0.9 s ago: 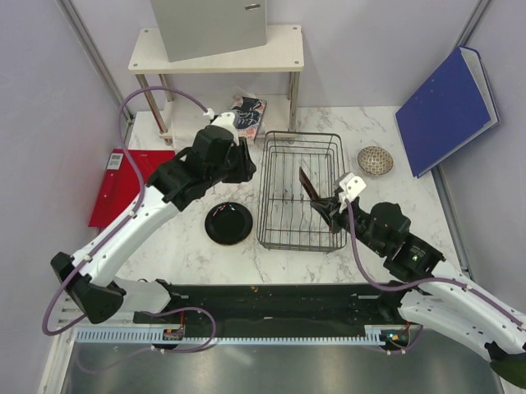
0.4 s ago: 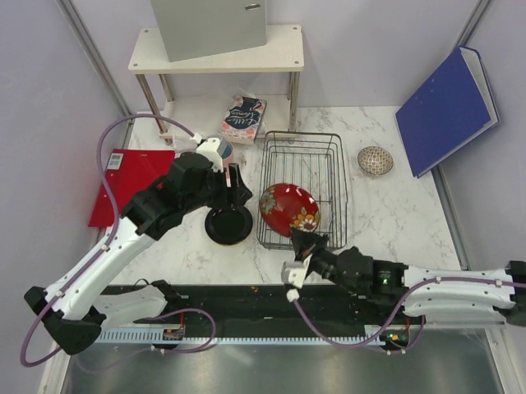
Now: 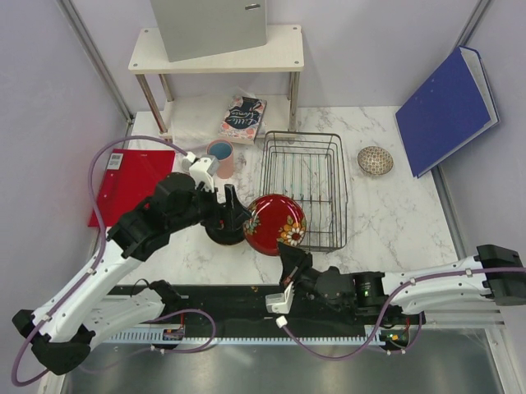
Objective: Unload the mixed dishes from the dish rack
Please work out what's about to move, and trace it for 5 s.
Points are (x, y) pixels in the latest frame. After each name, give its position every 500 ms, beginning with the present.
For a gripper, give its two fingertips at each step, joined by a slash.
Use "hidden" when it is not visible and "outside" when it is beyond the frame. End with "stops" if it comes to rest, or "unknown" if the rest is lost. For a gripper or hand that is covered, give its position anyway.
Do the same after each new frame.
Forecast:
red floral plate: (275, 224) (264, 236) (264, 238) (267, 238) (269, 240) (248, 214) (231, 203) (228, 213) (230, 216) (232, 220) (233, 222)
robot's left gripper: (226, 208)/(250, 214) (237, 217)/(254, 222) (252, 223)/(260, 226) (259, 231)/(261, 232) (262, 232)/(263, 232) (245, 216)/(246, 216) (219, 198)/(221, 198) (219, 214)/(220, 213) (221, 216)/(222, 215) (221, 223)/(227, 218) (212, 228)/(222, 222)
robot's right gripper: (277, 245)/(277, 245) (265, 258)/(265, 258) (267, 259)/(267, 259) (271, 259)/(271, 259) (273, 260)/(273, 258) (272, 263)/(282, 239) (299, 229)/(329, 207) (309, 226)/(334, 212) (305, 229)/(331, 214) (303, 231)/(330, 216) (298, 234)/(325, 219)

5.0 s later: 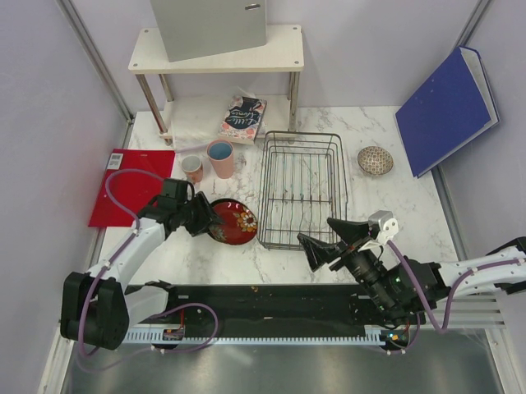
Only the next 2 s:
robot's left gripper: (212, 228)/(222, 222) (207, 226)/(215, 222) (201, 217)/(208, 213) (190, 201)/(213, 194) (207, 210)/(235, 213)
robot's right gripper: (298, 234)/(325, 219) (299, 235)/(326, 220) (297, 237)/(324, 221) (286, 239)/(318, 223) (275, 227)/(308, 213)

